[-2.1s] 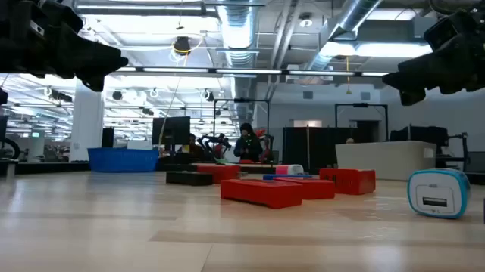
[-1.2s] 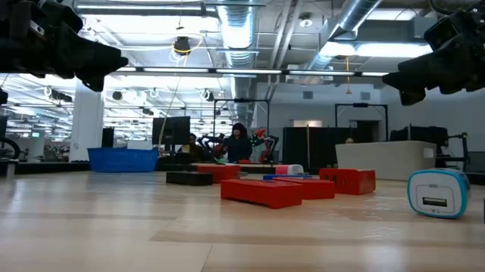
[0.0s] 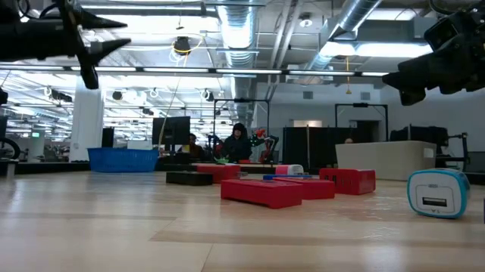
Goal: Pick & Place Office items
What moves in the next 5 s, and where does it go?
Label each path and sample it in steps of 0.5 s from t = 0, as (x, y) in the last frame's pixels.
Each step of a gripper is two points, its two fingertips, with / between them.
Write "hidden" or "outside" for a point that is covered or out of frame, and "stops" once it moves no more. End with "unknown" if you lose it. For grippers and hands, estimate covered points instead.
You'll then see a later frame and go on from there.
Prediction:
robot's left gripper: (131, 38)/(128, 24) outside outside outside (194, 15)/outside (20, 23)/outside outside outside outside outside outside
robot's right gripper: (396, 72)/(383, 82) (396, 72)/(383, 81) (395, 73)/(382, 81) outside/(386, 9) outside outside outside outside outside outside outside

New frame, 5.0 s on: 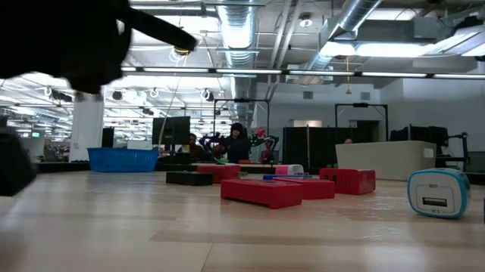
teal and white dual-port USB charger: hidden (94, 190) (203, 179) (203, 179) (203, 179) (203, 179) (219, 161) (268, 67) hidden hidden hidden
robot's left gripper: outside (138, 182)/(129, 154) (213, 25)/outside (190, 120)/(203, 100) (171, 166)/(214, 139) (180, 196)/(223, 172) (200, 192)/(224, 181) (269, 62)/(279, 41) outside outside outside

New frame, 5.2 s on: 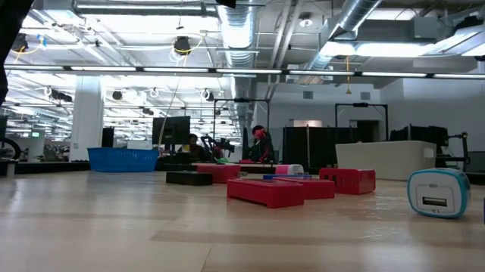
teal and white dual-port USB charger: hidden hidden hidden hidden hidden hidden (389, 34) (380, 82) (371, 130) (365, 146) hidden
robot's left gripper: outside outside outside outside outside outside (234, 11)/(233, 3) (245, 1)/outside outside outside outside
robot's right gripper: outside outside outside outside outside outside (379, 47)/(386, 52) (378, 102)/(389, 104) (362, 139)/(373, 140) (359, 155)/(369, 155) (357, 152)/(370, 152)

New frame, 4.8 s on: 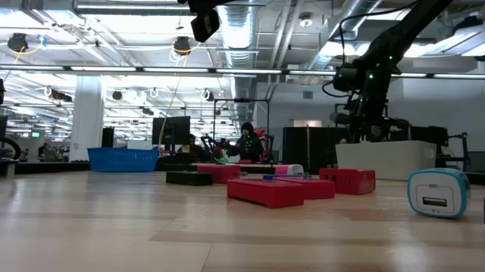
teal and white single-port USB charger: (439, 193) (439, 193) (439, 193) (439, 193) (439, 193) (439, 193) (439, 193) (408, 174) (342, 106) (338, 91) (383, 129)
robot's left gripper: outside outside outside (231, 23)/(229, 2) (226, 18)/outside (215, 17)/outside (212, 21)/outside (212, 21)/outside (184, 63)/(179, 38) (193, 69)/(193, 48) (208, 62)/(211, 41)
robot's right gripper: (355, 151)/(368, 152) (356, 146)/(369, 147) (350, 82)/(361, 88) (396, 24)/(390, 38) (407, 72)/(384, 81) (456, 102)/(399, 113) (475, 185)/(403, 179) (421, 187)/(394, 185) (319, 82)/(315, 88) (352, 99)/(358, 100) (378, 127)/(385, 127)

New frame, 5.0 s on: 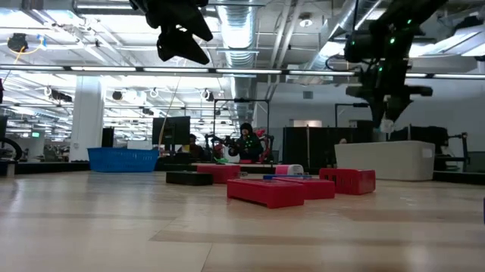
robot's left gripper: (208, 62)/(211, 41) (210, 60)/(214, 39) (211, 59)/(215, 37) (209, 56)/(213, 32) (210, 57)/(214, 34) (197, 71)/(201, 54) (205, 92)/(216, 82) (230, 138)/(246, 135) (223, 167)/(234, 170) (221, 169)/(228, 171) (241, 118)/(243, 117)
robot's right gripper: (378, 127)/(385, 127) (383, 148)/(391, 148) (391, 156)/(399, 155) (384, 154)/(395, 154) (375, 136)/(392, 137) (357, 101)/(369, 106) (338, 55)/(345, 66) (342, 21)/(346, 35) (354, 5)/(357, 20) stops

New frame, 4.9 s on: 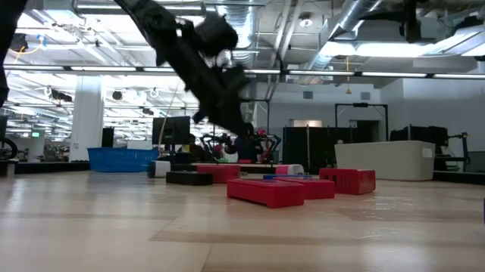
white and grey charger: (159, 169) (159, 169) (159, 169) (159, 169) (159, 169) (159, 169) (192, 119) (221, 1) hidden hidden hidden
robot's left gripper: (245, 133)/(247, 132) (183, 113)/(193, 108) (147, 151)/(156, 150) (150, 165)/(157, 164) (152, 168)/(159, 167) (154, 179)/(160, 178) (193, 126)/(194, 115) (223, 4)/outside outside outside outside
robot's right gripper: (353, 3)/(356, 18) outside/(353, 3) outside outside outside outside outside outside outside outside outside

